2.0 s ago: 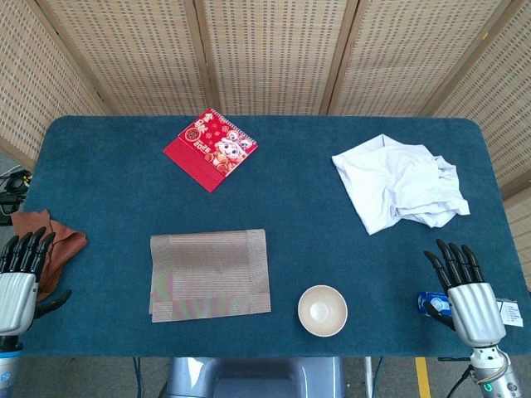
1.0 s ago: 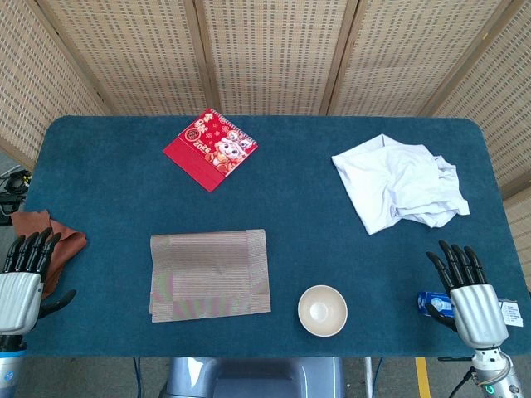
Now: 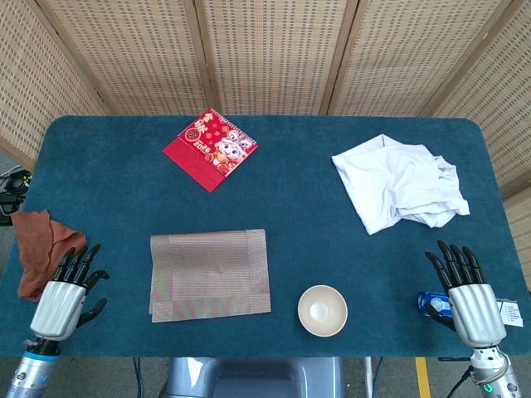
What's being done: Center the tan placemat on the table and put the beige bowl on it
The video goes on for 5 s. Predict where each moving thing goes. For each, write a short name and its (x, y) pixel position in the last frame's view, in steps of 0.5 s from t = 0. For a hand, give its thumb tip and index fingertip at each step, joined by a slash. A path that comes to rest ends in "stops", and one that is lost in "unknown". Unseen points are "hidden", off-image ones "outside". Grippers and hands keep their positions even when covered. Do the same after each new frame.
tan placemat: (210, 275) (210, 275) (210, 275) (210, 275) (212, 273) (211, 273) (210, 273) (209, 273) (208, 271) (205, 263) (208, 247)
left hand: (105, 299)/(108, 276) (130, 315)/(140, 288) (142, 322)/(155, 295) (151, 321)/(165, 297) (156, 318)/(167, 299) (154, 318)/(163, 303) (154, 315)/(157, 311) (153, 297)/(154, 295) (150, 258)/(150, 254) (150, 213)/(153, 203) (151, 182)/(154, 165)
right hand: (426, 304)/(426, 253) (426, 304)/(426, 253) (426, 304)/(427, 253) (426, 304)/(427, 252) (426, 303)/(429, 251) (426, 303)/(429, 251) (426, 304)/(429, 251) (428, 303)/(431, 250) (432, 301)/(435, 248) (438, 294)/(446, 241) (442, 290)/(450, 237)

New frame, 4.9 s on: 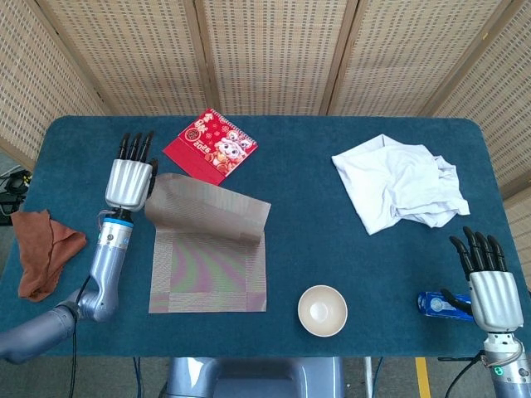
beige bowl: (322, 311) (322, 311) (322, 311) (322, 311) (322, 311) (322, 311) (322, 311) (322, 311) (322, 311) (344, 303) (353, 287)
left hand: (152, 182)/(154, 172) (149, 179)/(154, 138) (144, 196)/(144, 147) (105, 252)/(99, 200) (80, 283)/(68, 230) (77, 278)/(64, 226) (75, 277)/(61, 224) stops
right hand: (442, 290)/(451, 237) (440, 291)/(446, 238) (435, 295)/(440, 242) (425, 304)/(424, 251) (407, 318)/(397, 268) (370, 336)/(353, 294) (355, 345)/(339, 311) (347, 340)/(336, 316) (342, 335)/(337, 321) (346, 332)/(345, 325) (354, 315)/(354, 309)

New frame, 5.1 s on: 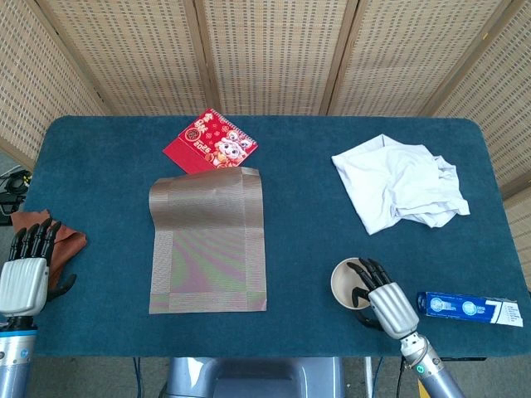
beige bowl: (355, 284) (379, 246) (380, 234) (381, 239) stops
left hand: (75, 275)/(61, 222) (75, 275)/(61, 223) (77, 277)/(63, 223) (77, 277)/(64, 224) (75, 278)/(62, 225) (71, 278)/(56, 225) (68, 277)/(50, 224) (65, 275)/(47, 222) (62, 275)/(43, 222) (59, 275)/(39, 222) (57, 274)/(35, 221)
right hand: (356, 312)/(356, 306) (376, 272)/(378, 266) (378, 261)/(380, 253) (384, 269)/(380, 241) (378, 286)/(372, 241) (346, 307)/(333, 270) (311, 316)/(298, 285) (295, 316)/(286, 284) (286, 317)/(278, 287) (278, 316)/(271, 286) (272, 315)/(265, 286)

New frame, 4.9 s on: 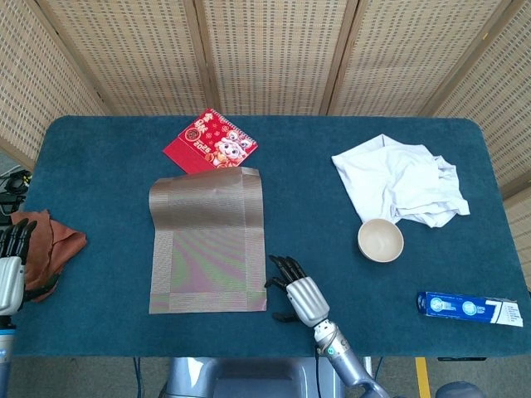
tan placemat: (207, 242) (207, 242) (207, 242) (207, 242) (207, 242) (207, 242) (207, 242) (212, 241) (229, 241) (250, 240) (272, 236)
right hand: (273, 315)/(265, 286) (267, 312)/(261, 285) (263, 309)/(261, 289) (265, 306)/(261, 293) (264, 306)/(262, 297) (263, 307)/(262, 301) (262, 306)/(262, 301) (274, 298)/(274, 292) (302, 277)/(302, 272) (332, 254)/(332, 249) (355, 229)/(357, 221)

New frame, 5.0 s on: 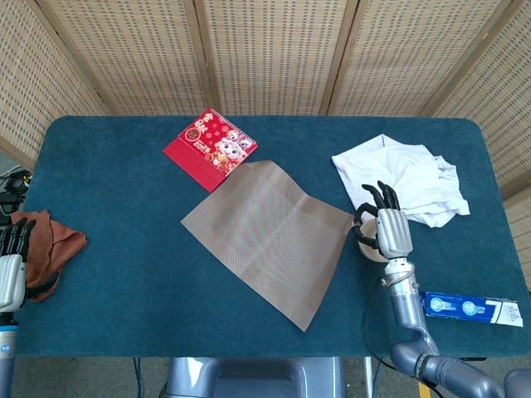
tan placemat: (272, 236) (288, 226) (315, 223) (325, 223) stops
left hand: (58, 273)/(35, 221) (58, 274)/(37, 221) (60, 275)/(40, 220) (62, 273)/(44, 221) (66, 273)/(46, 221) (73, 271)/(56, 218) (128, 239)/(128, 190) (178, 224)/(191, 180) (203, 228)/(223, 187) (217, 234)/(240, 196) (230, 237)/(253, 201)
right hand: (355, 229)/(357, 221) (368, 198)/(369, 193) (392, 188)/(394, 179) (410, 195)/(427, 151) (437, 224)/(464, 173) (441, 255)/(468, 202) (452, 250)/(485, 200) (457, 247)/(493, 198) (460, 246)/(497, 197) (462, 244)/(500, 196) (465, 244)/(504, 196)

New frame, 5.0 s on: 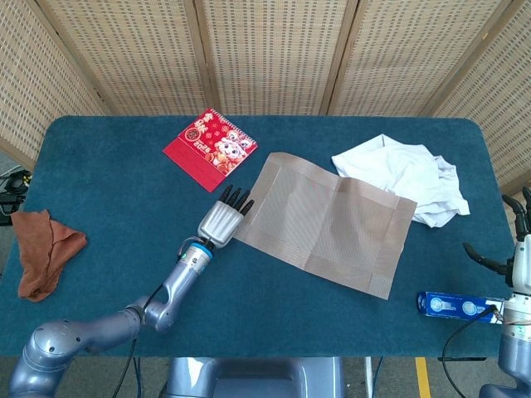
tan placemat: (324, 226) (324, 226) (323, 226) (309, 231) (293, 242) (270, 255) (261, 261) (256, 265) stops
left hand: (230, 237)/(253, 201) (236, 238)/(259, 206) (236, 236)/(252, 216) (230, 234)/(241, 217) (215, 241)/(225, 226) (193, 269)/(203, 254) (184, 283)/(202, 257) (175, 289)/(197, 252) (145, 281)/(159, 238) (107, 277)/(109, 229) (93, 277)/(91, 228)
right hand: (465, 244)/(504, 196) (466, 242)/(505, 196) (465, 242)/(504, 197) (463, 244)/(501, 197) (457, 245)/(493, 199) (447, 250)/(479, 204) (443, 255)/(473, 207) (438, 258)/(466, 210) (431, 261)/(454, 213) (426, 267)/(438, 221) (416, 273)/(417, 220)

